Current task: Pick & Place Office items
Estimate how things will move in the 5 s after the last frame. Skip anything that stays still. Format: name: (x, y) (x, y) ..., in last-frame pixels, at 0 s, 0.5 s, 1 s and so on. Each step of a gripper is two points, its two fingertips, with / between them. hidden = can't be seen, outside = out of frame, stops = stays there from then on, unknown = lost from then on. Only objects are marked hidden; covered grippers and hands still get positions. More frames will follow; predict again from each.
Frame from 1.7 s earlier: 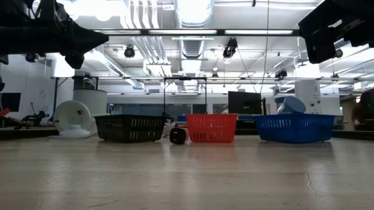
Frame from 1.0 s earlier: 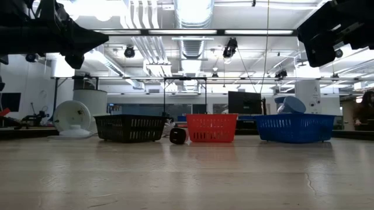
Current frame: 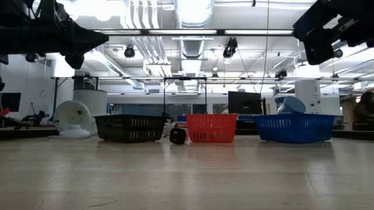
robot's right gripper: (323, 9)/(296, 32) (309, 6)/(287, 29) (299, 1)/(278, 23) (266, 5)/(254, 24) (228, 27)/(225, 39) (185, 22)/(183, 32) (153, 63)/(153, 67) (131, 88)/(130, 91) (133, 113)/(132, 114) (132, 112)/(133, 114) (132, 115)/(135, 118)

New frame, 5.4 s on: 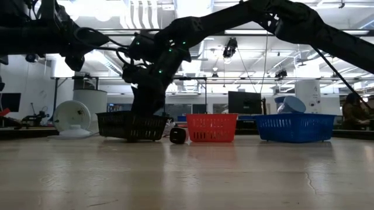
robot's left gripper: (109, 42)/(109, 42) (109, 41)/(109, 40) (109, 41)/(109, 41) (109, 43)/(109, 42) (109, 45)/(109, 44) (109, 44)/(109, 44) (109, 45)/(109, 44) (109, 45)/(109, 45) (109, 44)/(109, 44) (109, 47)/(109, 47) (109, 49)/(109, 49)
robot's right gripper: (133, 119)/(138, 122) (131, 113)/(137, 117) (141, 81)/(145, 90) outside outside outside outside outside outside/(310, 3) (308, 29)/(304, 31) (307, 37)/(303, 40)

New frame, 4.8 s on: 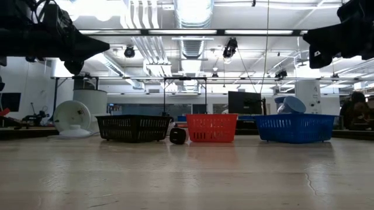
robot's left gripper: (109, 49)/(109, 49) (109, 43)/(109, 43) (109, 44)/(109, 44) (109, 43)/(109, 43) (126, 36)/(126, 36) (156, 51)/(157, 48) (174, 73)/(176, 66) (182, 98)/(182, 99) (181, 108)/(179, 113) (181, 115)/(177, 120) (182, 120)/(177, 123)

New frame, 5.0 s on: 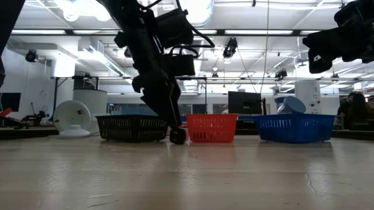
small white bottle with black cap: (179, 136) (179, 136) (179, 136) (180, 134) (181, 117) (178, 70) (156, 17) (128, 3) (114, 9) (101, 16) (94, 16)
robot's left gripper: (182, 120)/(177, 123) (186, 128)/(181, 131) (185, 129)/(181, 132) (185, 129)/(181, 132) (188, 117)/(183, 118) (185, 76)/(175, 68) (162, 1)/outside outside (109, 22)/(96, 8) (102, 24)/(89, 10) (102, 25)/(88, 11)

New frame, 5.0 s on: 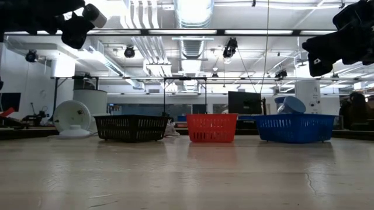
small white bottle with black cap: (94, 16) (100, 4) (154, 1) (179, 56) (205, 111) (208, 128) (206, 134) stops
robot's left gripper: (102, 25)/(88, 11) (107, 13)/outside outside (200, 51)/(205, 47) (203, 100)/(209, 102) (206, 114)/(211, 117) (205, 116)/(209, 118) (204, 115)/(209, 118) (203, 80)/(207, 78) outside outside
robot's right gripper: (306, 43)/(303, 46) (306, 41)/(303, 44) (306, 40)/(303, 42) (306, 40)/(303, 42) (306, 41)/(303, 44) (306, 41)/(303, 44) (306, 41)/(303, 44) (306, 41)/(303, 44) (306, 41)/(303, 44) (306, 42)/(303, 44) (303, 32)/(300, 35)

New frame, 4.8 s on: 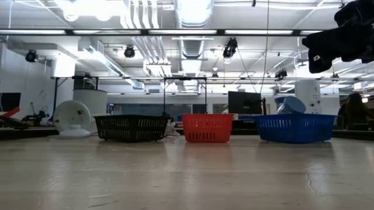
robot's left gripper: outside outside (77, 7)/(77, 7) (81, 41)/(81, 41) stops
robot's right gripper: (306, 39)/(303, 42) (303, 27)/(301, 29) (298, 35)/(298, 35) (293, 50)/(293, 50) stops

